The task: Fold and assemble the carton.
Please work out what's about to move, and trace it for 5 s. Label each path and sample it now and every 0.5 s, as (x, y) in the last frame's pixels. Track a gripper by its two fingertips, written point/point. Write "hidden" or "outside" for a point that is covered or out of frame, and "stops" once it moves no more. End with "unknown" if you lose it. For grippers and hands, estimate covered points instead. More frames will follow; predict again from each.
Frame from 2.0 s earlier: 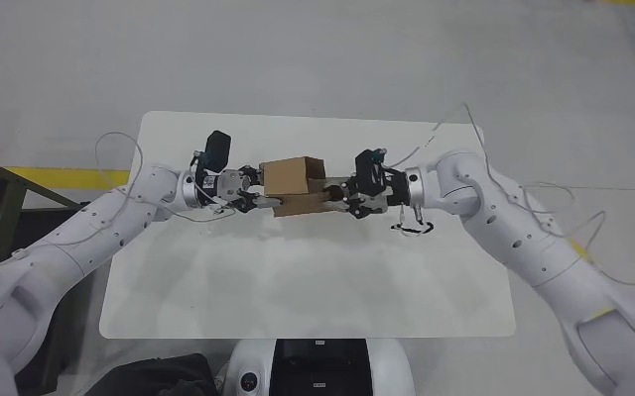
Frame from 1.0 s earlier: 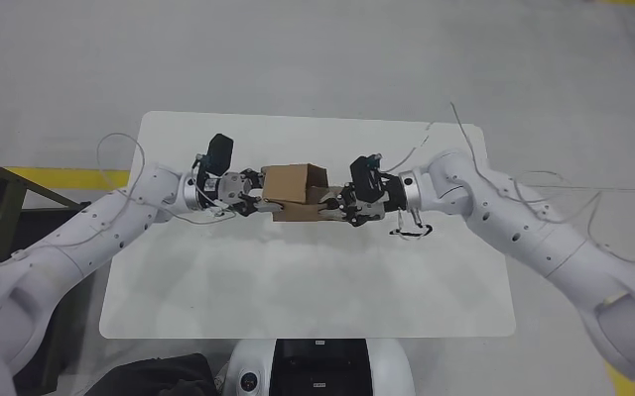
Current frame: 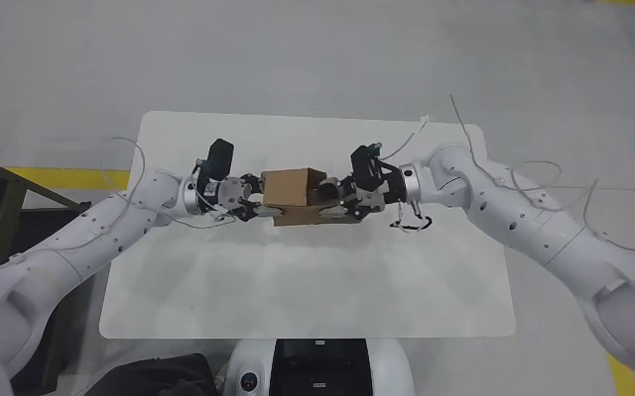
brown cardboard carton: (303, 196) (302, 189) (301, 186) (301, 186) (304, 192) (307, 193) (313, 196) (317, 190) (309, 195) (309, 223) (310, 230)
robot's left gripper: (285, 181)/(283, 213) (281, 171)/(281, 202) (283, 173)/(282, 204) (283, 171)/(282, 202) (286, 177)/(285, 208) (288, 177)/(286, 209) (285, 172)/(284, 203) (288, 183)/(287, 201) (279, 163)/(279, 203) (274, 167)/(272, 221) (263, 159)/(264, 211)
robot's right gripper: (321, 216)/(319, 192) (327, 203)/(327, 198) (329, 197)/(329, 196) (326, 199)/(326, 196) (324, 194)/(324, 193) (312, 200)/(312, 199) (296, 207)/(296, 206) (305, 192)/(305, 191) (303, 194)/(303, 194) (306, 191)/(306, 191) (331, 198)/(332, 193)

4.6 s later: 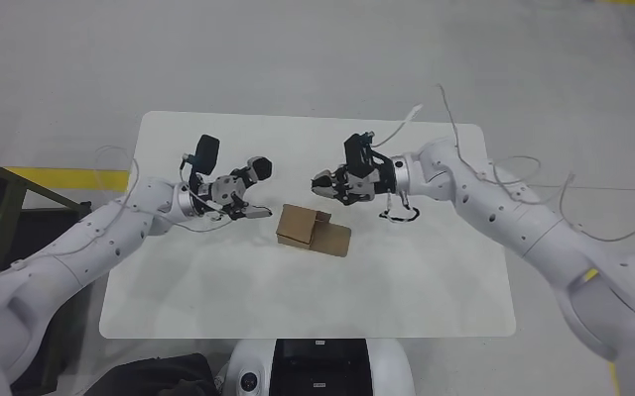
brown cardboard carton: (310, 230) (310, 230) (310, 230) (309, 226) (314, 213) (316, 204) (313, 200) (311, 197) (309, 194) (306, 191) (306, 186)
robot's left gripper: (270, 163)/(269, 217) (263, 159)/(264, 211) (263, 157)/(264, 209) (265, 164)/(266, 216) (271, 171)/(269, 226) (276, 171)/(272, 229) (285, 173)/(279, 232) (291, 181)/(286, 227) (284, 171)/(280, 227) (283, 168)/(279, 225) (286, 173)/(282, 225)
robot's right gripper: (312, 191)/(312, 190) (329, 202)/(330, 194) (321, 222)/(324, 202) (320, 214)/(320, 213) (328, 193)/(328, 192) (326, 184)/(326, 183) (323, 178)/(323, 178) (321, 177)/(321, 177) (319, 172)/(319, 172) (317, 169)/(317, 169) (316, 167)/(316, 166)

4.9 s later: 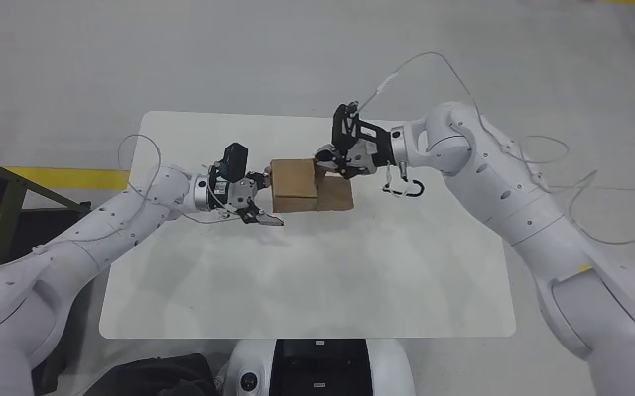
brown cardboard carton: (306, 186) (307, 186) (306, 184) (305, 185) (309, 193) (309, 190) (306, 187) (306, 187) (303, 182) (300, 170) (306, 181)
robot's left gripper: (285, 172)/(281, 227) (288, 178)/(286, 219) (288, 178)/(286, 218) (285, 177)/(284, 216) (290, 186)/(287, 227) (290, 182)/(287, 223) (289, 179)/(287, 218) (292, 183)/(289, 222) (287, 177)/(286, 216) (283, 166)/(283, 206) (289, 175)/(287, 216)
robot's right gripper: (317, 166)/(317, 165) (314, 168)/(314, 167) (314, 181)/(318, 145) (334, 191)/(341, 139) (334, 161)/(338, 145) (319, 170)/(319, 169) (313, 178)/(313, 178) (302, 185)/(302, 185) (329, 163)/(329, 163) (361, 169)/(361, 169) (346, 176)/(346, 176)

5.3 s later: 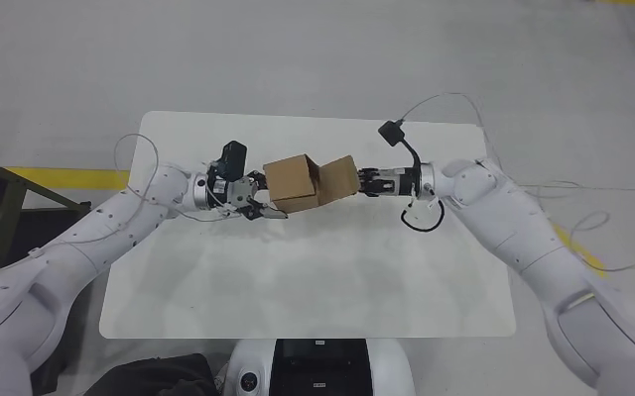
robot's right gripper: (337, 183)/(337, 183) (334, 191)/(336, 181) (335, 192)/(335, 180) (328, 190)/(327, 188) (328, 190)/(328, 190) (334, 180)/(332, 184) (327, 185)/(328, 188) (329, 183)/(329, 184) (337, 175)/(337, 175) (373, 175)/(371, 180) (351, 183)/(349, 189)

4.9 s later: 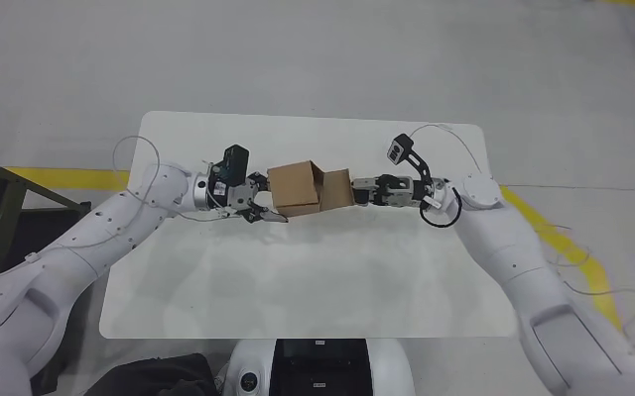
robot's right gripper: (352, 184)/(350, 191) (347, 185)/(345, 188) (337, 181)/(336, 183) (330, 184)/(330, 186) (332, 183)/(332, 185) (332, 185)/(332, 189) (333, 186)/(332, 190) (337, 183)/(333, 193) (337, 182)/(333, 192) (335, 184)/(333, 190) (333, 181)/(331, 186)

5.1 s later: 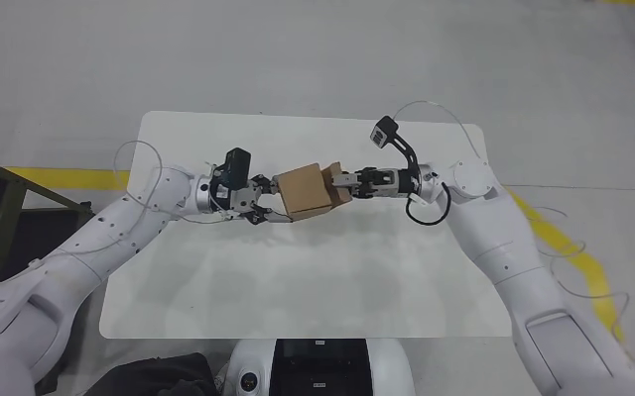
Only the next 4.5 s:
brown cardboard carton: (312, 190) (312, 190) (313, 192) (319, 216) (320, 217) (315, 201) (320, 200) stops
robot's left gripper: (295, 183)/(291, 222) (295, 183)/(292, 221) (297, 183)/(293, 222) (297, 201)/(297, 202) (298, 202)/(298, 203) (290, 186)/(290, 187) (291, 185)/(291, 191) (280, 159)/(280, 219) (277, 158)/(277, 218) (266, 145)/(271, 204)
robot's right gripper: (332, 181)/(331, 186) (334, 181)/(333, 186) (334, 180)/(334, 184) (338, 180)/(338, 180) (340, 179)/(340, 180) (364, 183)/(363, 196) (345, 199)/(346, 199) (353, 190)/(353, 190) (353, 183)/(353, 184) (353, 180)/(353, 180)

